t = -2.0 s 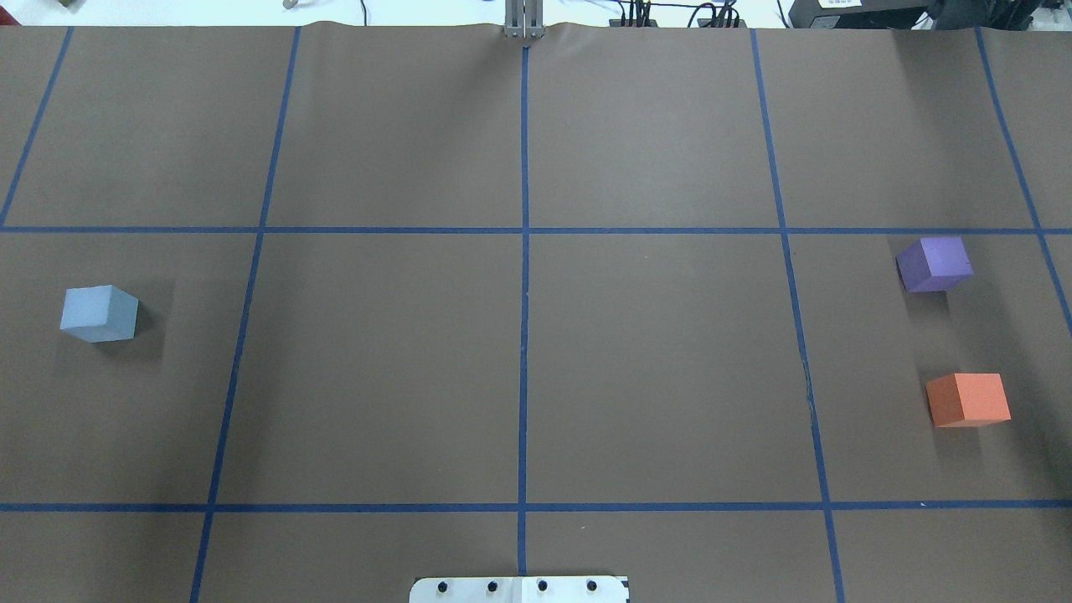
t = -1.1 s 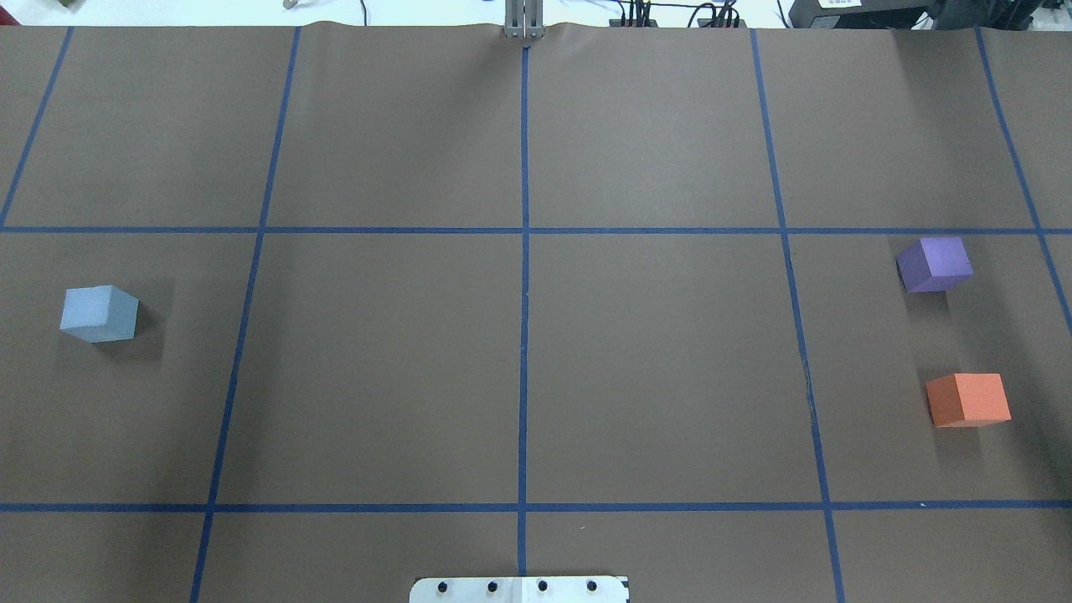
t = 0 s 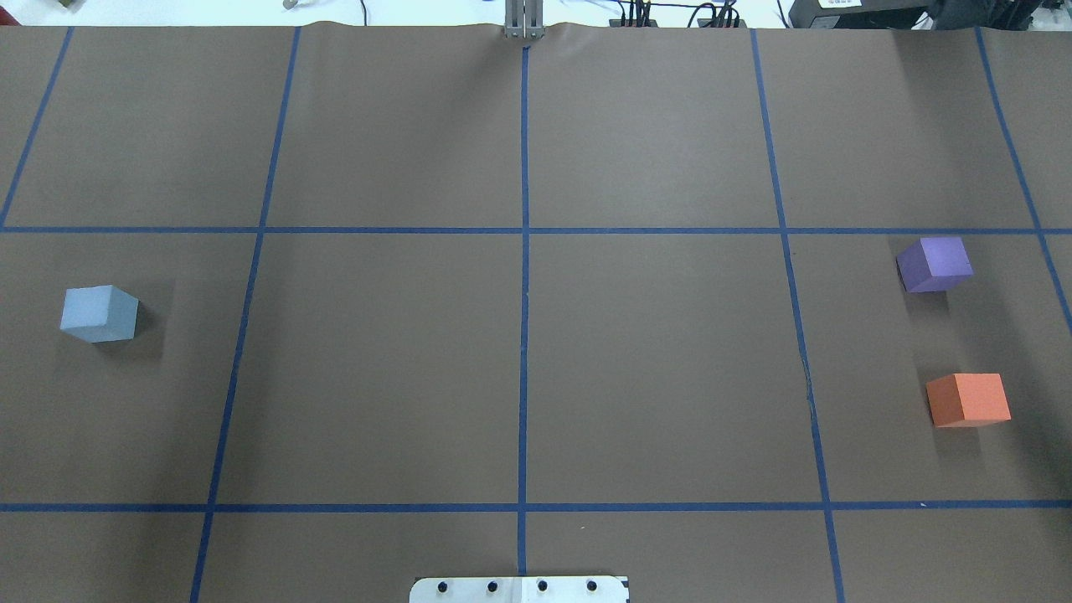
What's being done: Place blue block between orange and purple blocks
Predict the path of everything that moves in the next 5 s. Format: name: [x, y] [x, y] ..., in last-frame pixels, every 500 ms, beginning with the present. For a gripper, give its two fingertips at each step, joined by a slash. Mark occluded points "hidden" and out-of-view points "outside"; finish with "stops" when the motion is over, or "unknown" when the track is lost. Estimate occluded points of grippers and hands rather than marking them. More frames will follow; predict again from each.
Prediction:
light blue block: [99, 313] [99, 313] [99, 313] [99, 313] [99, 313] [99, 313] [113, 306] [154, 285] [195, 265] [296, 268] [454, 295]
robot's left gripper: outside outside outside outside/[54, 278] [43, 297]/[111, 292] [48, 307]/[114, 303] [59, 321]/[124, 318] [75, 324]/[129, 322] [142, 286]/[183, 285] [308, 288]/[349, 286] [472, 307]/[512, 306]

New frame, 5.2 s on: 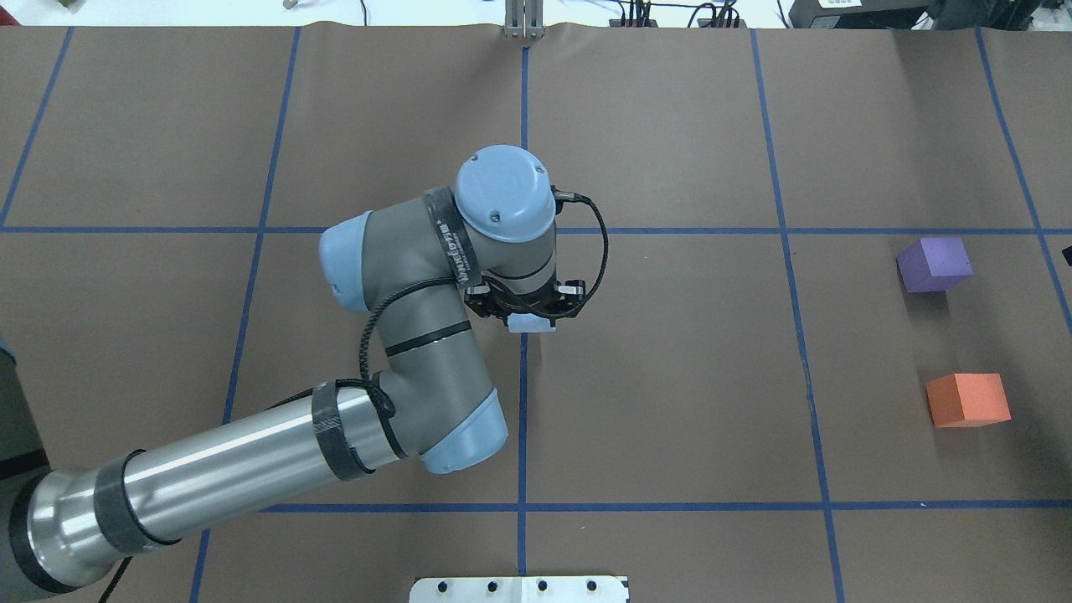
light blue block: [531, 308] [584, 311] stops
robot's left gripper: [508, 318]/[548, 319] [562, 325]/[600, 326] [563, 329]/[611, 329] [558, 314]/[623, 313] [449, 290]/[515, 287] [280, 289]/[348, 294] [256, 291]/[325, 296] stops
robot's right gripper: outside [1066, 259]/outside [1028, 249]/outside [904, 216]/[963, 213] [736, 218]/[798, 218] [618, 271]/[682, 269] [577, 300]/[640, 294] [558, 304]/[617, 296] [556, 307]/[614, 295] [551, 311]/[607, 292] [550, 318]/[599, 300]

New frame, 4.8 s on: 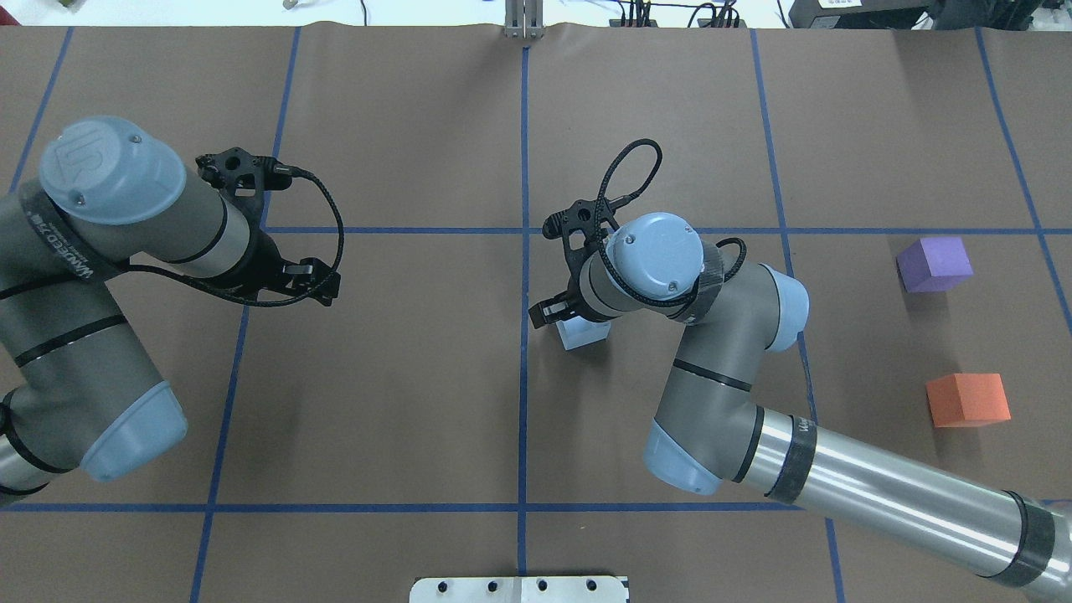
light blue block: [581, 317] [582, 316] [592, 311] [697, 279] [871, 261] [938, 295] [970, 315] [972, 320] [962, 324] [954, 327] [951, 328]
robot's right gripper: [549, 316]/[600, 297] [557, 320]/[597, 305] [573, 303]/[612, 293] [709, 250]/[753, 251] [851, 247]/[897, 256] [932, 294]/[978, 300] [947, 308]/[993, 314] [945, 308]/[988, 314] [938, 313]/[980, 318] [927, 320]/[968, 323] [926, 319]/[967, 322]

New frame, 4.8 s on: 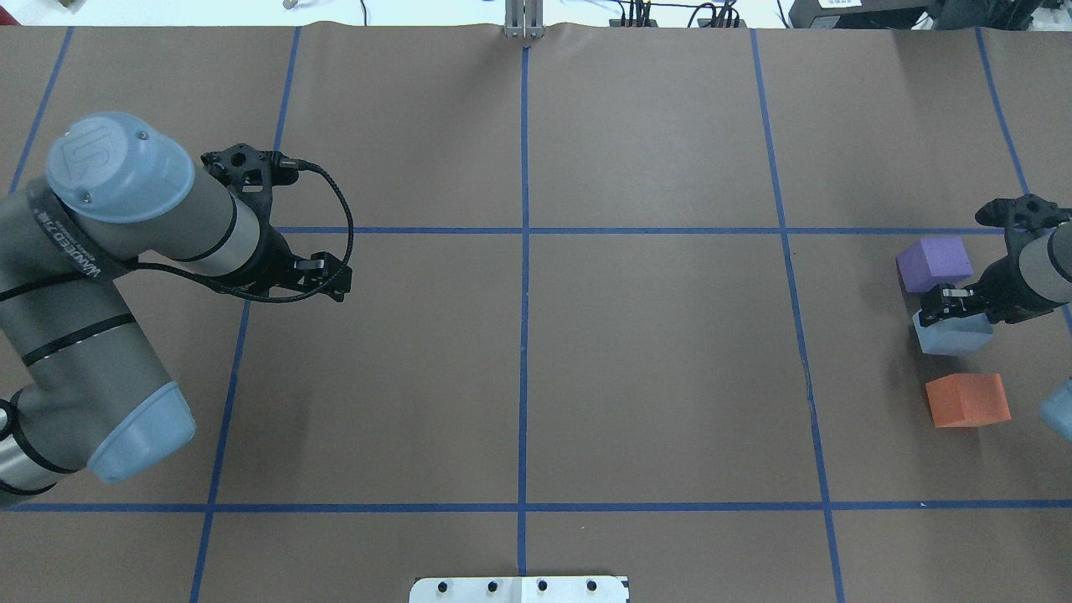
robot's left gripper: [269, 293]/[338, 294] [269, 293]/[338, 294] [268, 294]/[337, 295] [268, 294]/[337, 295] [269, 293]/[338, 294] [254, 287]/[323, 289] [140, 263]/[210, 275] outside/[22, 221] outside outside outside
robot's right gripper: [927, 320]/[967, 322] [927, 320]/[967, 322] [925, 320]/[966, 323] [920, 319]/[975, 322] [919, 315]/[980, 318] [952, 289]/[1016, 294] [1036, 251]/outside outside outside outside outside

